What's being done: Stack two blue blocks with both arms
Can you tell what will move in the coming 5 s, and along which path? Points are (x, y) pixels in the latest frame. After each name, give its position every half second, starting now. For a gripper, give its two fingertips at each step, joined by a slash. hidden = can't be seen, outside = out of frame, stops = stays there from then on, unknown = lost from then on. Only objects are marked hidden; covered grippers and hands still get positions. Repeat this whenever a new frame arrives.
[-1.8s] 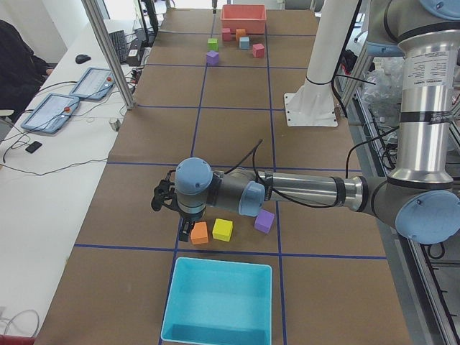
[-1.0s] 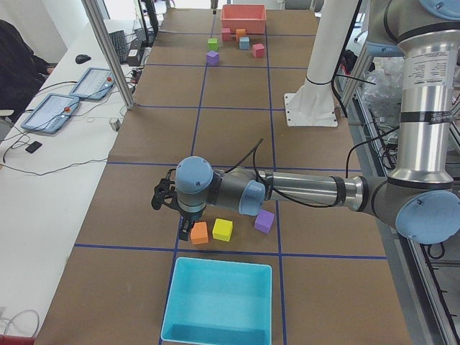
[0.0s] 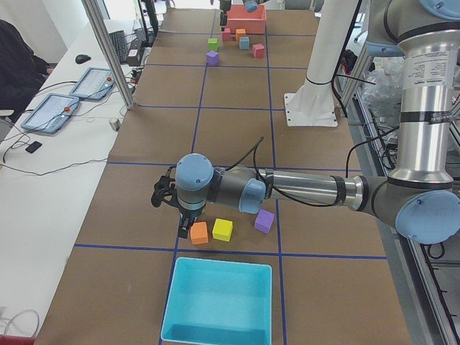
light blue block: (244, 43) (244, 43) (244, 43) (244, 43) (244, 43) (244, 43) (244, 43) (244, 43) (241, 41) (236, 39) (232, 36)
robot's right gripper: (225, 33)/(223, 28) (240, 35)/(239, 30) (248, 38)/(246, 32) (248, 41)/(246, 34) (248, 44)/(246, 37) (247, 45)/(246, 38) (247, 46)/(245, 40) (246, 49)/(245, 43) (246, 50)/(245, 46) (245, 49)/(244, 45) (235, 42)/(235, 39)

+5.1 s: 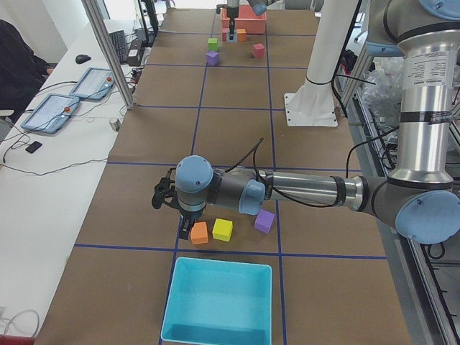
light blue block: (231, 36) (229, 51) (228, 66) (226, 77) (224, 88) (222, 98) (222, 102) stops
robot's left gripper: (187, 233)/(195, 208) (186, 233)/(195, 208) (187, 233)/(196, 208) (187, 233)/(196, 208) (187, 233)/(196, 208) (187, 233)/(196, 208) (187, 233)/(196, 208) (187, 233)/(196, 208) (184, 228)/(192, 203) (173, 217)/(181, 195) (171, 215)/(179, 194)
robot's right gripper: (233, 42)/(233, 39) (221, 45)/(222, 41) (227, 71)/(228, 66) (226, 88)/(227, 82) (222, 99)/(223, 92) (221, 106)/(222, 99) (223, 108)/(223, 102) (223, 109)/(223, 99) (219, 103)/(219, 93) (210, 72)/(210, 64) (208, 26)/(207, 18)

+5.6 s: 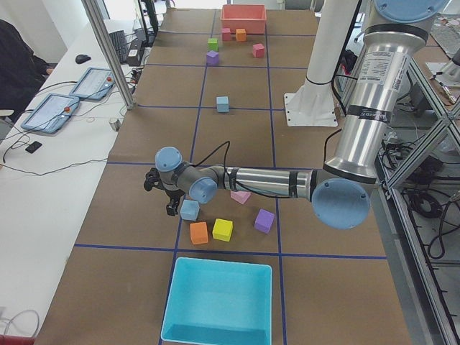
light blue block: (190, 210) (190, 210) (191, 206) (193, 202) (193, 202) (193, 202) (193, 202) (195, 169) (199, 136) (218, 110) (223, 99)
robot's left gripper: (175, 213)/(183, 194) (176, 219)/(184, 200) (180, 215)/(187, 197) (182, 214)/(188, 196) (184, 214)/(190, 196) (188, 213)/(193, 196) (190, 209)/(194, 197) (188, 190)/(192, 179) (196, 142)/(197, 133) (216, 115)/(215, 107) (228, 100)/(226, 93)

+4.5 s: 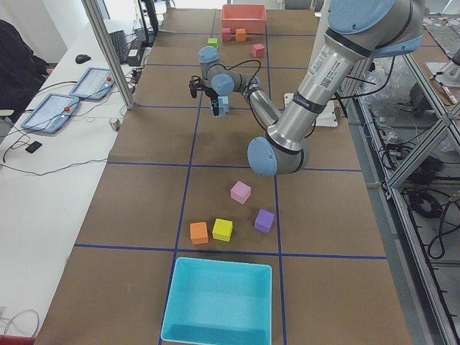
light blue block: (218, 109) (223, 98) (228, 88) (226, 89) (224, 92) (223, 93) stops
robot's left gripper: (217, 115)/(216, 106) (228, 100)/(226, 92) (227, 94)/(226, 87) (225, 98)/(225, 91) (222, 98)/(222, 91) (220, 101)/(219, 94) (220, 101)/(219, 95) (220, 102)/(220, 95) (220, 101)/(220, 90) (212, 93)/(213, 80) (189, 115)/(193, 100)

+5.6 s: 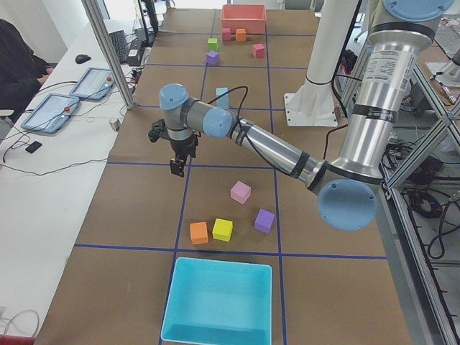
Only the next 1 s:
robot's left gripper: (181, 174)/(192, 157) (177, 215)/(190, 194) (176, 238)/(190, 216)

